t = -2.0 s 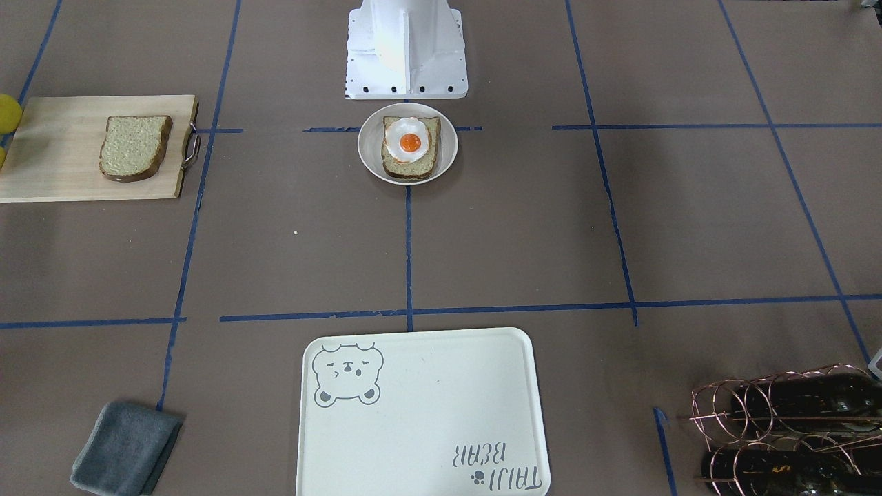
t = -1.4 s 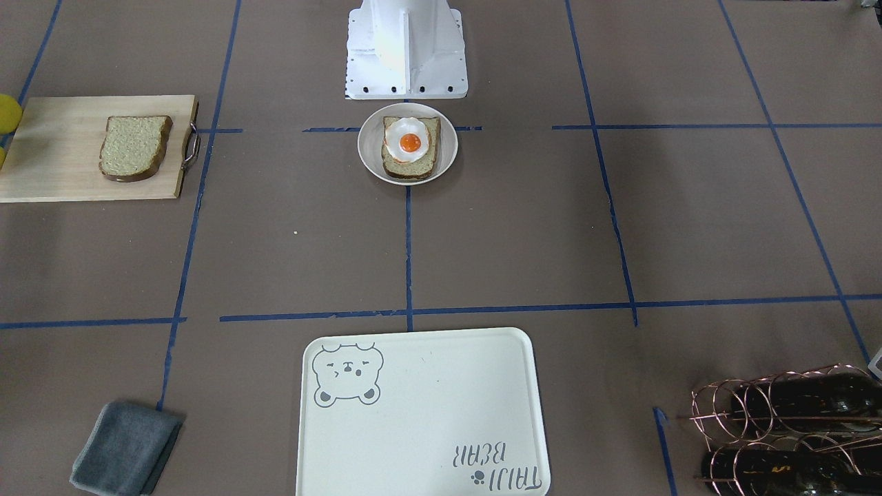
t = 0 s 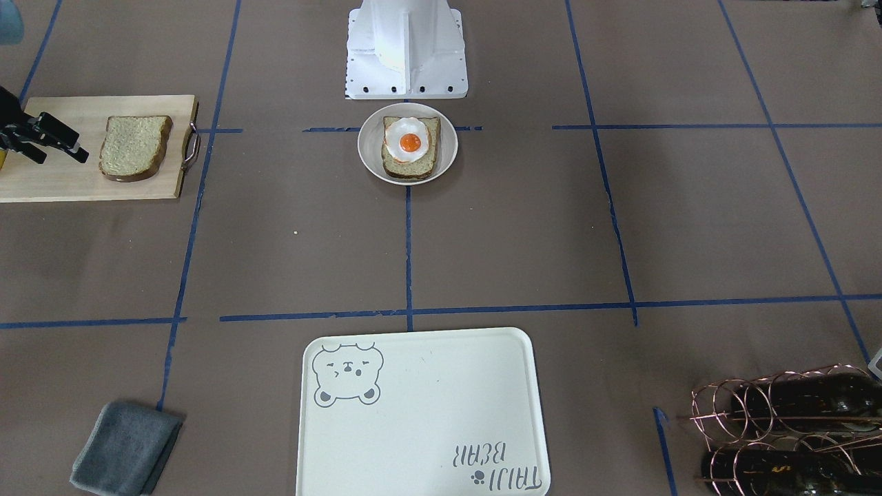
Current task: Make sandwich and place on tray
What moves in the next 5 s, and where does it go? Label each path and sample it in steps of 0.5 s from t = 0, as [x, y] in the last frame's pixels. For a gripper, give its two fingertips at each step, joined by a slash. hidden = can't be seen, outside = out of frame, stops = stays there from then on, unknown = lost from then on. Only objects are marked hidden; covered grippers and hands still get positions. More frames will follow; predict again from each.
plain bread slice: [135, 147] [135, 147] [135, 147] [146, 141] [169, 129] [221, 123] [300, 123] [379, 124] [403, 127] [405, 132] [406, 137]
robot's right gripper: [83, 159]/[44, 160] [116, 148]/[79, 147] [122, 146]/[98, 145] [116, 145]/[113, 145] [140, 127]/[137, 127] [229, 119]/[227, 119] [362, 122]/[360, 123] [380, 120]/[378, 120] [378, 119]/[376, 120] [377, 126]/[375, 126] [380, 131]/[377, 131]

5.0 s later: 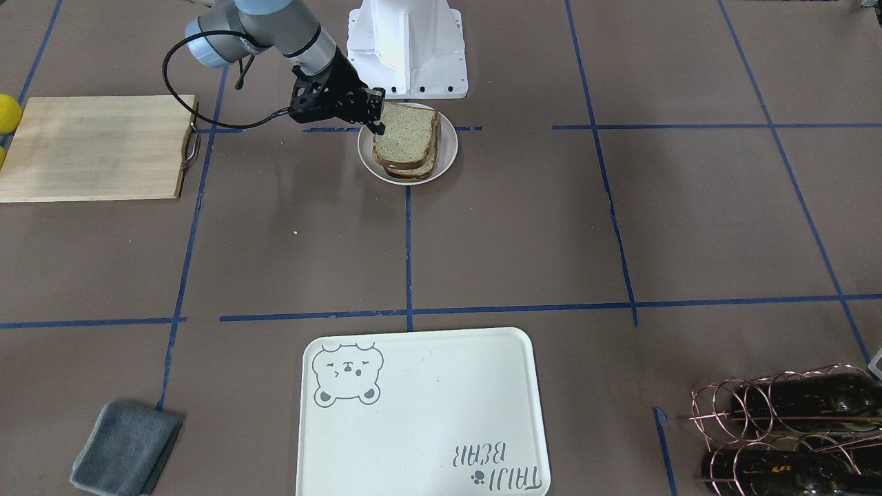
robot's left gripper: outside outside outside/[878, 159] [830, 188]/[785, 164] [697, 171]/[662, 152] [553, 142]/[523, 130] [478, 121]/[459, 116] [467, 132]/[451, 130] [465, 137]/[451, 136] [460, 142]/[447, 141] [455, 145]/[444, 144]
robot's right gripper: [380, 131]/[377, 132] [381, 131]/[378, 132] [389, 128]/[368, 131] [358, 125]/[321, 128] [277, 144]/[241, 141] [239, 149]/[203, 144] [232, 148]/[196, 144] stops

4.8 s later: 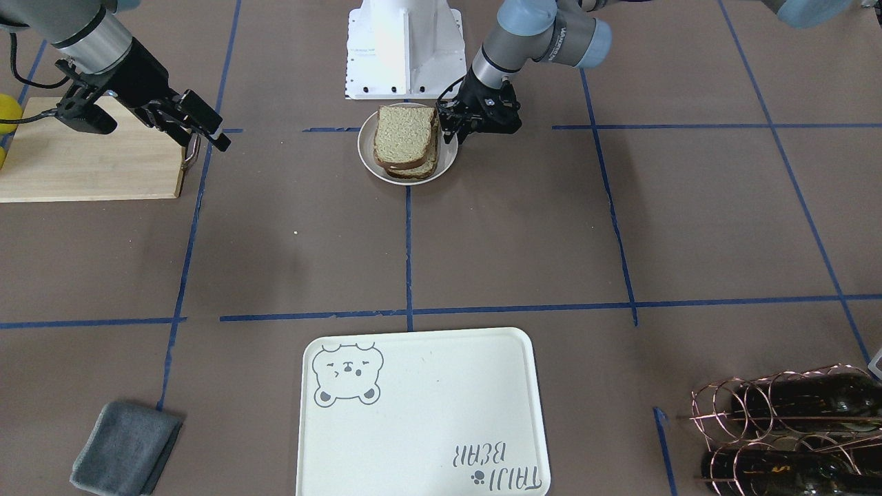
plain bread slice: [407, 138] [405, 138] [404, 138] [400, 138] [389, 142] [378, 145] [381, 193] [390, 264] [400, 331] [412, 379] [415, 395]
round white plate: [408, 143] [407, 144] [406, 144] [403, 145] [393, 148] [382, 151] [386, 197] [396, 265] [407, 329] [419, 376] [421, 393]
bread slice with egg topping: [411, 147] [410, 148] [409, 148] [406, 149] [396, 152] [386, 155] [390, 201] [400, 270] [409, 335] [419, 381] [421, 396]
robot's left gripper: [458, 144]/[446, 143] [455, 146]/[444, 146] [454, 147]/[445, 146] [452, 146]/[447, 146] [443, 143]/[441, 143] [429, 141]/[427, 141] [430, 164]/[428, 164] [437, 227]/[435, 227] [456, 303]/[454, 305] [457, 340]/[456, 342] [452, 351]/[451, 353]
robot's right gripper: [226, 147]/[190, 142] [227, 146]/[191, 142] [228, 146]/[192, 141] [228, 145]/[192, 141] [228, 142]/[192, 139] [216, 136]/[181, 133] [182, 128]/[150, 125] [143, 121]/[113, 120] [132, 128]/[102, 127] stops

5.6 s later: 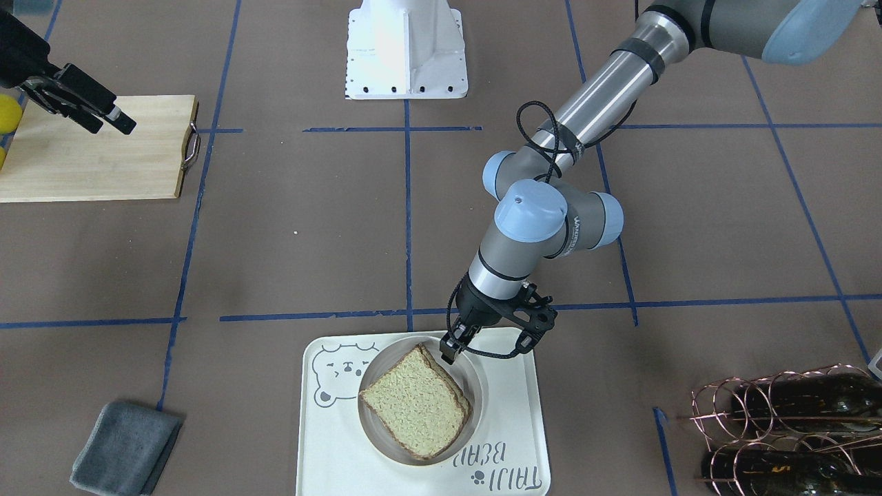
robot's left gripper: [455, 352]/[449, 359] [483, 321]/[473, 329] [569, 241]/[557, 242] [728, 203]/[712, 198] [880, 192]/[861, 187] outside outside outside outside outside outside
robot's right gripper: [133, 130]/[102, 129] [127, 129]/[98, 128] [93, 137]/[62, 137] [32, 144]/outside outside outside outside outside stops

